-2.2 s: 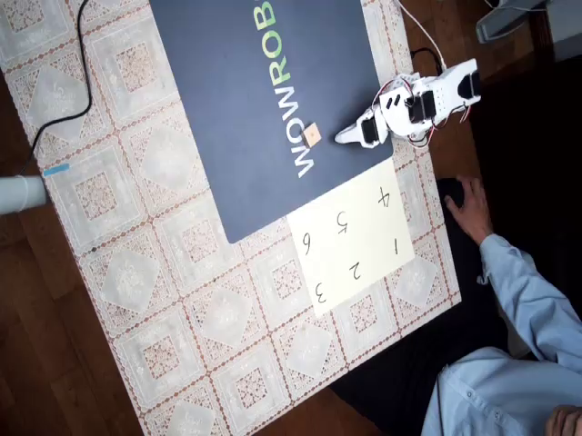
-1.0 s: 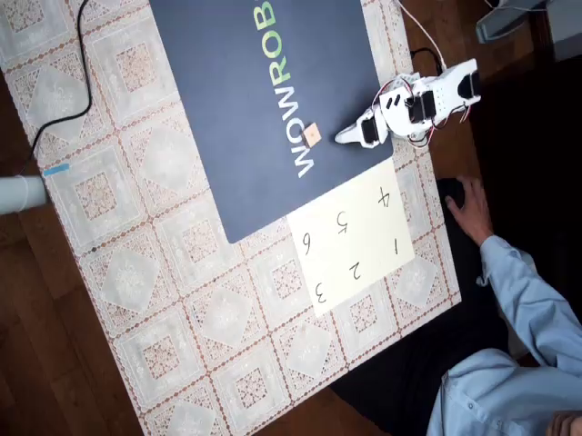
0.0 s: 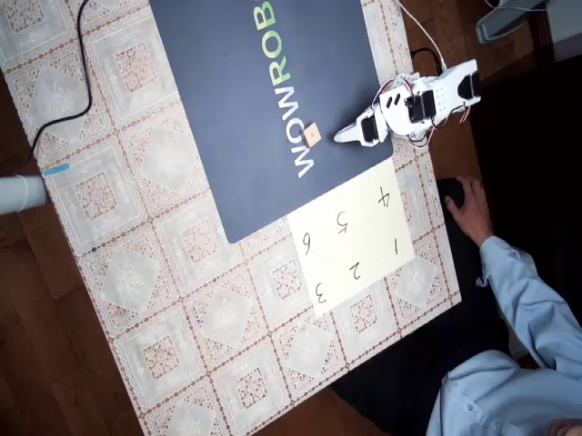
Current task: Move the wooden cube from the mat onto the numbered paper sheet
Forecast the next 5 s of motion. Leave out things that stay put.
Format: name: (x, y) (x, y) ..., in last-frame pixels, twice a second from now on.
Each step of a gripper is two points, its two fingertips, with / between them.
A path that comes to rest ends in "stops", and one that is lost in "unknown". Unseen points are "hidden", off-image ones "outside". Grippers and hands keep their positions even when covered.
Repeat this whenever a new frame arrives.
wooden cube: (311, 135) (311, 135) (311, 135) (311, 135) (311, 135) (311, 135) (329, 157) (359, 194) (389, 231) (394, 244) (393, 246)
gripper: (335, 137)/(335, 138) (332, 118)/(324, 122) (313, 119)/(295, 120) (325, 132)/(306, 142) (320, 124)/(301, 132) (315, 131)/(300, 139) (316, 134)/(309, 139) (330, 174)/(327, 180) (398, 252)/(400, 262) (394, 234)/(394, 244) (394, 243)/(394, 254)

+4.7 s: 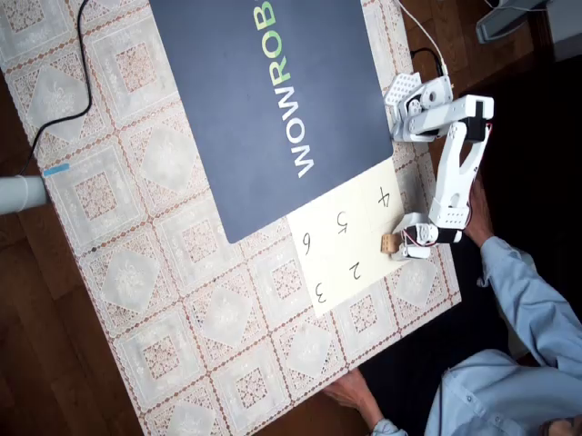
gripper: (393, 238)/(393, 249) (395, 242)/(395, 252) (398, 242)/(398, 267) (392, 240)/(393, 245) (352, 153)/(352, 153) (343, 125)/(343, 126) stops

